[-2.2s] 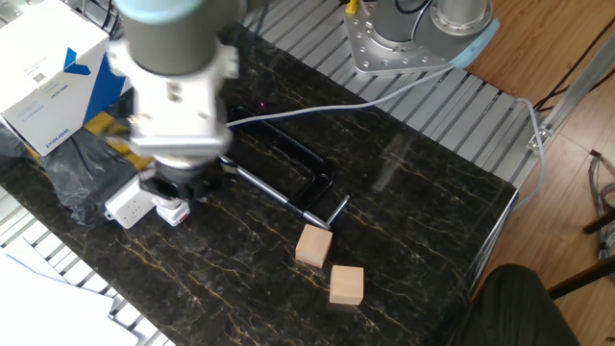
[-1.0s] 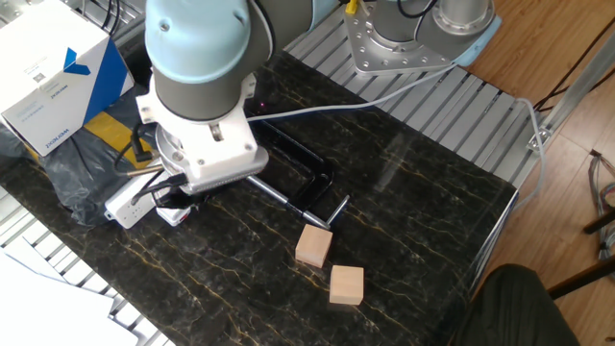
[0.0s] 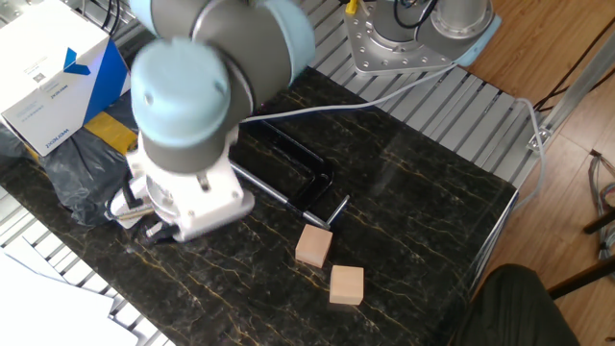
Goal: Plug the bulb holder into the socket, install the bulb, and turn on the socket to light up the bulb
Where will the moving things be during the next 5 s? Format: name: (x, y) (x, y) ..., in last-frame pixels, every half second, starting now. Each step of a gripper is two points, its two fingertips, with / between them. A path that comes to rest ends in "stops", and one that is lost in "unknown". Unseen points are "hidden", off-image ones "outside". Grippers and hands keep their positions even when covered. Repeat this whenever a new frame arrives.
gripper: (194, 234)/(193, 235) (191, 235)/(191, 236) (192, 226)/(192, 227) (191, 217)/(190, 218) (180, 214)/(180, 214) (176, 211)/(175, 211) (174, 205)/(174, 206) (176, 202)/(176, 202) (181, 204)/(180, 205) (188, 206)/(188, 207) (196, 209)/(195, 209)

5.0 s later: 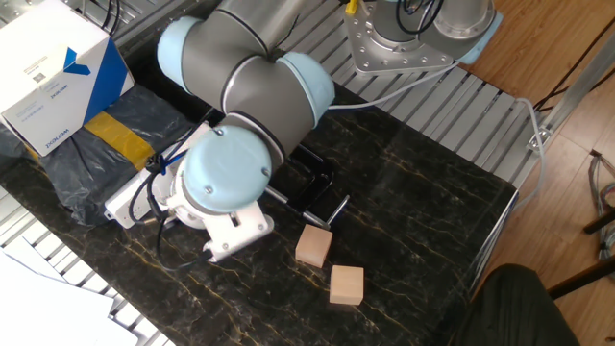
gripper: (195, 209)/(194, 209) (202, 205)/(200, 206) (211, 188)/(188, 200) (213, 188)/(191, 202) (228, 190)/(203, 205) (221, 188)/(195, 206) (197, 185)/(167, 209) (192, 188)/(163, 212) (162, 181)/(133, 208) (154, 166)/(125, 195) (154, 153)/(127, 181)

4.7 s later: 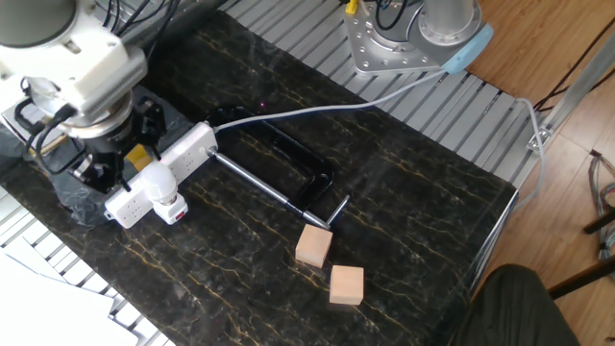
gripper: (155, 158)/(128, 187) (154, 155)/(127, 183) (154, 160)/(128, 187) (162, 157)/(135, 185) (167, 160)/(141, 187) (171, 161)/(145, 188) (169, 166)/(146, 189) (167, 171)/(151, 187) (162, 172)/(153, 180) (164, 171)/(150, 182) (164, 171)/(136, 197)

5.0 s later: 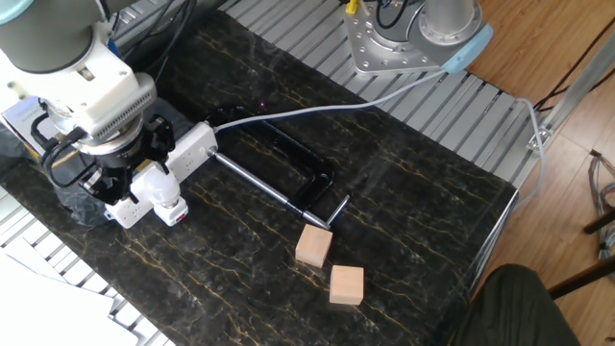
gripper: (164, 170)/(136, 197) (168, 167)/(143, 194) (169, 166)/(145, 192) (170, 172)/(152, 192) (167, 176)/(153, 190) (171, 170)/(141, 202) (175, 168)/(146, 201) (176, 165)/(147, 197) (177, 169)/(149, 200) (177, 175)/(153, 200) (175, 178)/(157, 196)

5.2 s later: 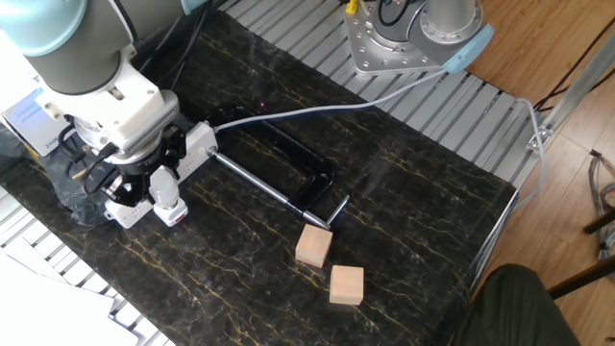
gripper: (174, 178)/(157, 196) (175, 180)/(158, 196) (174, 182)/(160, 194) (174, 182)/(162, 190) (175, 184)/(165, 189) (174, 185)/(166, 188) (172, 188)/(166, 190) (170, 191)/(165, 192) (167, 191)/(162, 191) stops

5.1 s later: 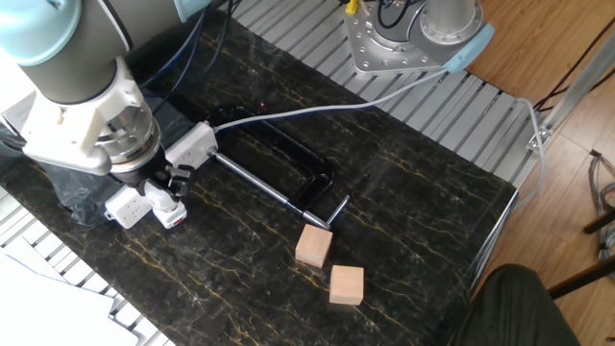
gripper: (168, 196)/(164, 196) (164, 196)/(157, 194) (175, 201)/(145, 193) (175, 196)/(133, 188) (184, 192)/(134, 191) (199, 182)/(151, 196) (197, 187)/(156, 210) (187, 191)/(153, 215) (181, 184)/(150, 208) (181, 183)/(152, 207) (183, 175)/(147, 207)

